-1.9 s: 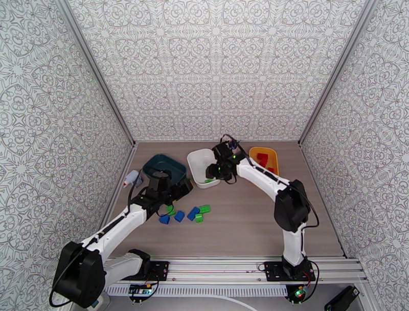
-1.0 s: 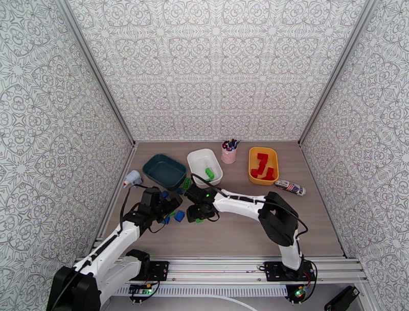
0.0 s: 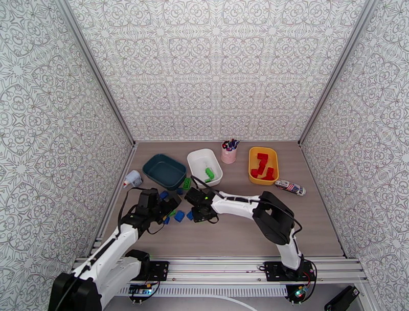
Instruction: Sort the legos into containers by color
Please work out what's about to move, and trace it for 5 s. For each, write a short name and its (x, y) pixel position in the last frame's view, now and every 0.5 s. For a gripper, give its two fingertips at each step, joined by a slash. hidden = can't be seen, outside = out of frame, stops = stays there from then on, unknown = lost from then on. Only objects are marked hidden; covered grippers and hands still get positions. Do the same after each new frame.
small green lego brick: hidden (210, 198) (206, 190) (202, 181) (201, 180) (201, 180) (201, 180) (201, 180) hidden (201, 180) hidden
left gripper: (178, 197)/(165, 217) (196, 186)/(182, 205) (192, 183)/(176, 203) (187, 180)/(171, 201) (185, 184)/(168, 204) (183, 189)/(166, 209) (181, 192)/(164, 211) (178, 193)/(162, 212) (178, 194)/(161, 213) (180, 189)/(161, 206) (180, 193)/(162, 207)
right gripper: (196, 220)/(203, 217) (207, 199)/(212, 195) (205, 185)/(211, 179) (203, 171)/(210, 163) (203, 188)/(209, 178) (203, 214)/(207, 200) (202, 222)/(205, 209) (199, 218)/(205, 209) (202, 212)/(206, 205) (202, 181)/(204, 174) (202, 179)/(203, 170)

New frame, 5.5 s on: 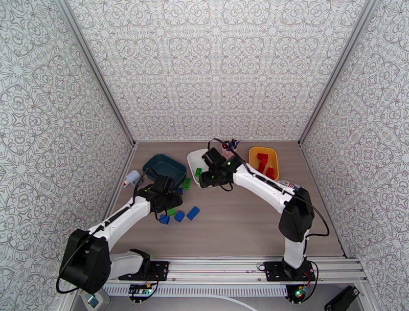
long green lego brick: (171, 209) (173, 208) (175, 207) (178, 206) hidden hidden (206, 159) stops
left gripper: (180, 199)/(162, 210) (180, 200)/(167, 209) (180, 200)/(171, 209) (181, 201)/(175, 208) (193, 179)/(187, 186) (200, 166)/(193, 173) (199, 167)/(187, 175) (197, 174)/(183, 180) (195, 182)/(181, 186) (193, 186)/(181, 188) (192, 186)/(183, 188)
right gripper: (201, 186)/(203, 175) (202, 193)/(203, 182) (203, 200)/(204, 189) (204, 207)/(204, 196) (216, 205)/(216, 195) (223, 206)/(223, 195) (224, 208)/(224, 196) (221, 209)/(221, 197) (218, 210)/(218, 198) stops

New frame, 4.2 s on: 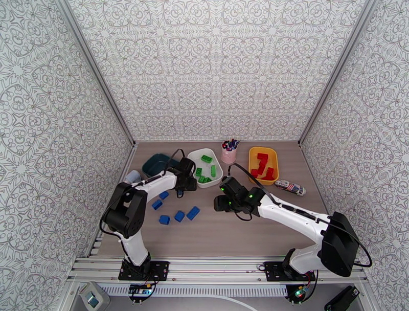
left gripper: (194, 186)/(180, 188) (193, 186)/(182, 188) (192, 186)/(184, 188) (194, 178)/(188, 180) (202, 167)/(192, 171) (205, 169)/(190, 173) (199, 187)/(183, 190) (203, 205)/(186, 207) (204, 211)/(189, 212) (201, 215)/(191, 216) (197, 211)/(190, 212)
right gripper: (216, 210)/(216, 198) (215, 209)/(215, 198) (215, 208)/(215, 197) (217, 202)/(217, 190) (220, 196)/(220, 185) (219, 199)/(219, 188) (214, 203)/(214, 192) (214, 209)/(214, 197) (218, 214)/(218, 202) (219, 215)/(219, 203) (210, 214)/(210, 203)

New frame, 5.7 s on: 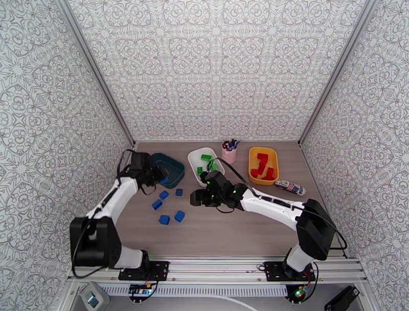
long blue lego brick: (163, 178) (166, 177) (169, 175) (170, 175) (170, 175) (170, 175) (170, 175) (171, 174) (172, 173) stops
square blue lego brick: (180, 216) (180, 216) (180, 216) (180, 217) (182, 218) (183, 219) (178, 209) (172, 198) (167, 189) (163, 180) (161, 177)
left gripper: (166, 174)/(160, 180) (175, 184)/(165, 190) (184, 195)/(169, 201) (189, 204)/(173, 209) (192, 212)/(175, 216) (190, 216)/(178, 219) (182, 207)/(174, 210) (175, 198)/(166, 204) (169, 195)/(157, 204) (163, 192)/(149, 205) (164, 193)/(149, 206)
right gripper: (192, 205)/(192, 193) (195, 207)/(196, 196) (199, 210)/(199, 199) (201, 214)/(201, 203) (204, 218)/(204, 206) (204, 220)/(204, 208) (194, 215)/(195, 203) (189, 210)/(189, 199) (190, 208)/(190, 197) stops

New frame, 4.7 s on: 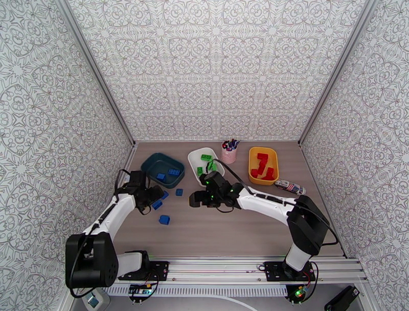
blue lego brick: (157, 204) (158, 205) (161, 205) (164, 205) (165, 205) hidden (168, 179) stops
left gripper: (161, 191)/(146, 205) (166, 194)/(151, 207) (170, 198)/(155, 208) (170, 201)/(159, 208) (169, 193)/(162, 199) (170, 176)/(161, 183) (173, 171)/(159, 181) (176, 196)/(159, 207) (179, 212)/(161, 223) (181, 216)/(167, 222) (177, 210)/(169, 215)
right gripper: (191, 206)/(191, 195) (190, 208)/(191, 196) (190, 209)/(190, 197) (190, 209)/(190, 197) (187, 206)/(187, 194) (183, 200)/(183, 189) (185, 200)/(185, 189) (190, 207)/(191, 196) (194, 211)/(194, 199) (194, 211)/(194, 199) (188, 209)/(188, 197)

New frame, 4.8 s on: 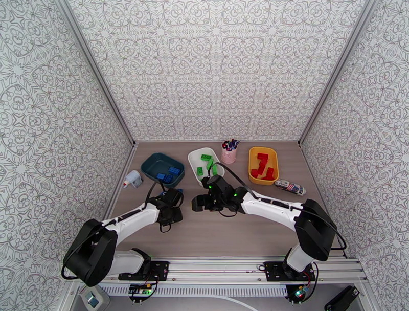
square blue lego brick: hidden hidden (167, 175) (175, 175) hidden hidden hidden hidden (175, 175) stops
small blue lego brick: (179, 192) (179, 192) hidden (179, 192) (179, 192) hidden (180, 193) hidden (166, 177) (168, 176) (169, 175)
left gripper: (179, 217)/(171, 221) (175, 200)/(167, 205) (169, 168)/(156, 180) (169, 175)/(155, 187) (182, 189)/(166, 195) (184, 190)/(171, 194) (186, 190)/(176, 193) (187, 188)/(181, 190) (178, 173)/(168, 180) (168, 172)/(155, 183) (166, 183)/(153, 194)
right gripper: (194, 211)/(194, 199) (180, 206)/(180, 195) (176, 201)/(176, 189) (182, 202)/(182, 191) (192, 209)/(192, 198) (198, 210)/(198, 198) (199, 209)/(199, 198) (197, 207)/(197, 195) (190, 199)/(191, 188) stops

